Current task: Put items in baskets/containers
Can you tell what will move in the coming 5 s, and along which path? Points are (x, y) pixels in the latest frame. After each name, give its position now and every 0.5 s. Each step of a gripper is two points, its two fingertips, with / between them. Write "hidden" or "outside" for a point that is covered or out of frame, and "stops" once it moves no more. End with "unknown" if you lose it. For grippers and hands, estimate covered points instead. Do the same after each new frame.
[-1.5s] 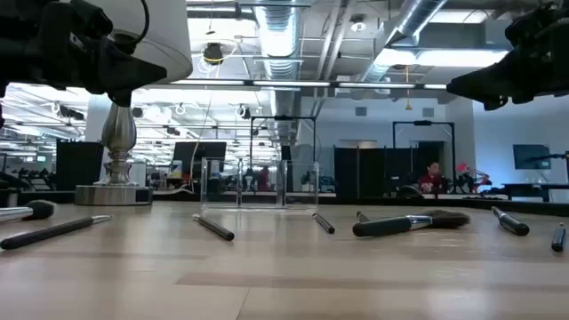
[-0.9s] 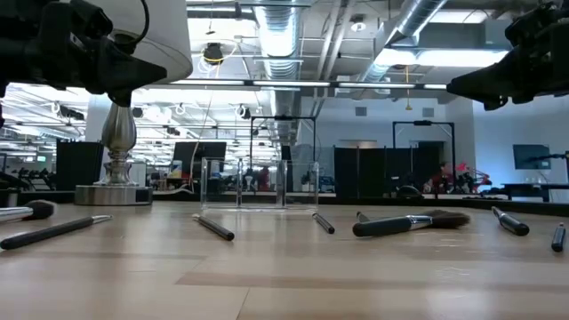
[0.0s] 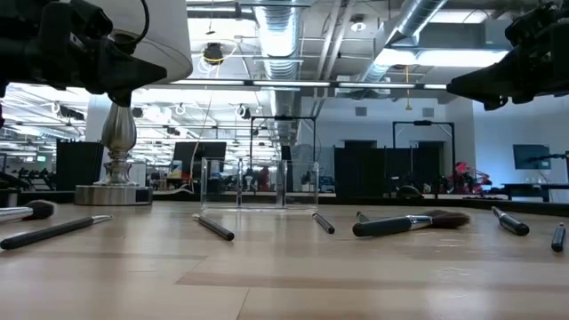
robot's right gripper: (451, 86)/(446, 90) (451, 86)/(446, 90) (451, 86)/(446, 90) (451, 86)/(446, 90) (451, 86)/(446, 90) (451, 86)/(446, 90) (451, 86)/(446, 90) (451, 86)/(446, 90) (450, 55)/(445, 63) outside/(465, 14) outside/(554, 72)

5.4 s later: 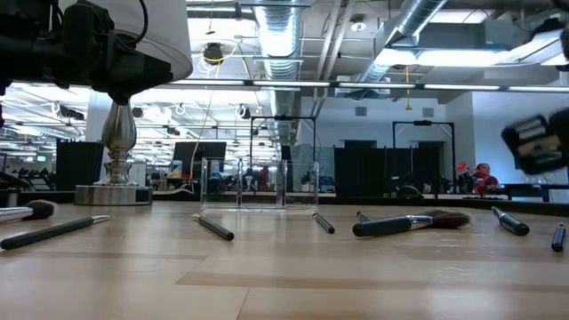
slim makeup brush with tan bristles: hidden hidden hidden (398, 145) (295, 158) (255, 144) (250, 135) stops
silver table lamp with white shade: (118, 98) (118, 98) (118, 98) (123, 98) (129, 98) stops
robot's left gripper: (172, 76)/(170, 69) (172, 75)/(170, 67) (172, 73)/(170, 63) (192, 65)/(186, 52) (218, 130)/(216, 116) (213, 134)/(211, 120) (211, 139)/(209, 126) (211, 139)/(209, 126) (212, 139)/(210, 127) (212, 134)/(211, 132) (209, 144)/(209, 143)
robot's right gripper: outside outside outside (390, 153)/(388, 153) (239, 166)/(238, 166) (211, 148)/(211, 147) (215, 135)/(215, 134) (211, 129)/(211, 128) (212, 129)/(212, 128) (212, 131)/(213, 128) (245, 57)/(246, 49)

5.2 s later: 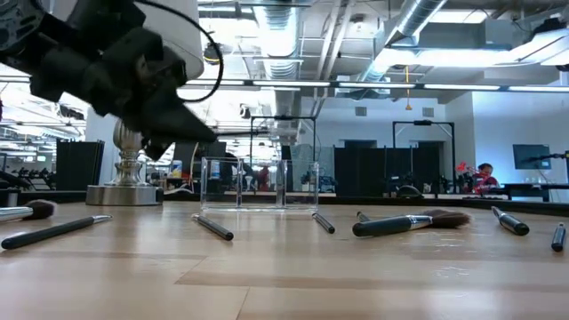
slim makeup brush with tan bristles: (252, 132) (258, 89) (269, 60) (269, 60) (271, 58) (274, 53) (306, 103) (310, 161) (310, 172) stops
robot's left gripper: (213, 138)/(213, 137) (221, 105)/(221, 103) (228, 80)/(227, 79) (228, 81)/(228, 80) (228, 81)/(227, 80) (229, 84)/(227, 79) (229, 87)/(226, 79) (227, 93)/(225, 85) stops
robot's right gripper: outside (334, 43)/(336, 52) (292, 71)/(296, 82) (285, 53)/(288, 65) (287, 48)/(288, 52) (291, 41)/(291, 41) (324, 86)/(324, 86) (311, 148)/(314, 149) (309, 91)/(314, 94) (458, 103)/(447, 110) (518, 202)/(483, 199)

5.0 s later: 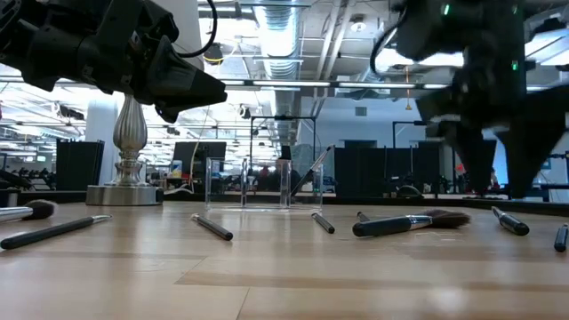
medium black makeup brush: (510, 221) (449, 171) (388, 121) (326, 71) (315, 129) (304, 157) (295, 173) stops
large powder brush: (411, 223) (402, 223) (394, 222) (386, 221) stops
small black makeup brush: (366, 220) (356, 221) (346, 221) (336, 221) stops
robot's right gripper: (518, 202)/(483, 199) (519, 230)/(502, 228) (400, 101)/(398, 100) (337, 66)/(336, 65) (324, 120)/(324, 120) (318, 147)/(314, 145) (314, 149)/(307, 144) (336, 110)/(330, 103) (413, 89)/(409, 88) outside (497, 96)/(482, 103)

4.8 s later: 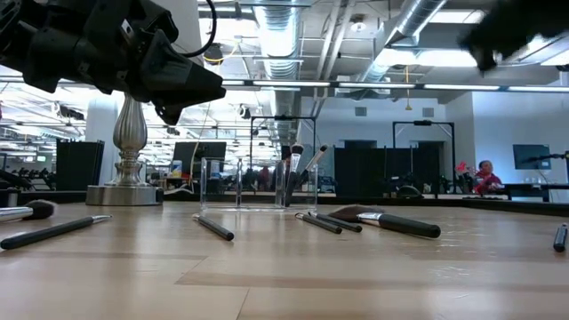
thin black makeup brush: (561, 237) (561, 237) (557, 239) (545, 237) (431, 193) (332, 182) (290, 162) (283, 152) (284, 126) (280, 45) (267, 18)
robot's left gripper: (225, 92)/(222, 83) (246, 43)/(243, 31) (255, 65)/(253, 55) (255, 63)/(254, 53) (252, 115)/(248, 102) (248, 149)/(244, 133) (240, 182)/(236, 173) (241, 176)/(240, 176) (251, 154)/(251, 153) (242, 56)/(241, 55) (242, 54)/(242, 53)
robot's right gripper: (474, 32)/(461, 43) (538, 177)/(517, 178) outside/(546, 229) (542, 261)/(539, 260) (394, 194)/(393, 193) (277, 198)/(277, 197) (256, 161)/(256, 161) (253, 159)/(253, 157) (288, 34)/(289, 27) (323, 41)/(327, 49) (270, 0)/(272, 15)

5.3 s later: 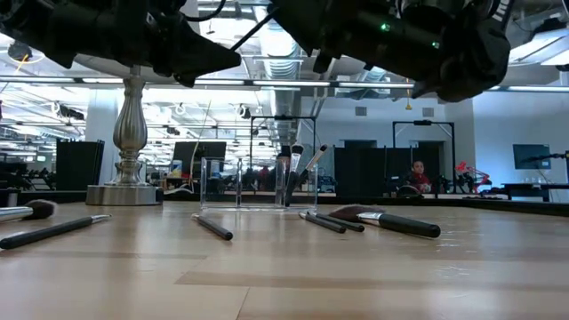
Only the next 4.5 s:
thin black makeup brush: (262, 23) (262, 33) (260, 79) (264, 130) (261, 155) (266, 163) (271, 170) stops
thin black makeup brush: (213, 228) (213, 228) (213, 228) (213, 228) (213, 228) (214, 227) (214, 227) (232, 224) (240, 206) (238, 194)
robot's left gripper: (240, 61)/(239, 61) (239, 63)/(239, 62) (235, 90)/(236, 87) (228, 102)/(226, 94) (200, 129)/(196, 121) (192, 137)/(181, 132) (214, 215)/(193, 221) (196, 240)/(195, 240) (195, 208)/(194, 208) (203, 199)/(202, 199)
robot's right gripper: outside/(267, 7) (266, 9)/(266, 11) (274, 42)/(274, 43) (257, 111)/(258, 112) (248, 136)/(252, 136) (233, 94)/(242, 96) (218, 34)/(227, 41) outside (257, 90)/(266, 99) (213, 185)/(224, 192)

